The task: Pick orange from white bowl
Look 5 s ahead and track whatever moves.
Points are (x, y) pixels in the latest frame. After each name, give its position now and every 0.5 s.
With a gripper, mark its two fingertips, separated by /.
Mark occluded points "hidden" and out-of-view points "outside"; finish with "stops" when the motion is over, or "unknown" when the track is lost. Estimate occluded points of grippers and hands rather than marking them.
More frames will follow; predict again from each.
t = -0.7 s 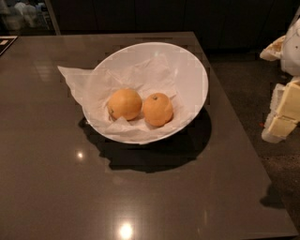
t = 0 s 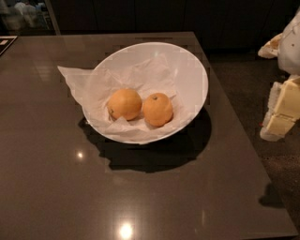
robot gripper: (268, 137)/(261, 53) (253, 132)/(242, 50) (238, 127)/(223, 47) (219, 123)/(202, 46) (191, 119)/(175, 48) (178, 120)/(164, 60) (171, 120)/(160, 74) (169, 121)/(160, 80) (167, 123)/(159, 86) (165, 122)/(159, 92) (163, 119)/(159, 95)

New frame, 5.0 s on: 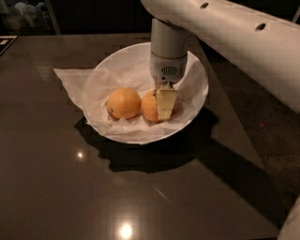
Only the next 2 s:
orange: (156, 106) (157, 103) (160, 104) (165, 107) (170, 109)
robot gripper: (163, 119)/(159, 95) (166, 118)/(160, 92) (171, 121)/(163, 89) (177, 127)/(166, 88) (183, 132)/(170, 86)

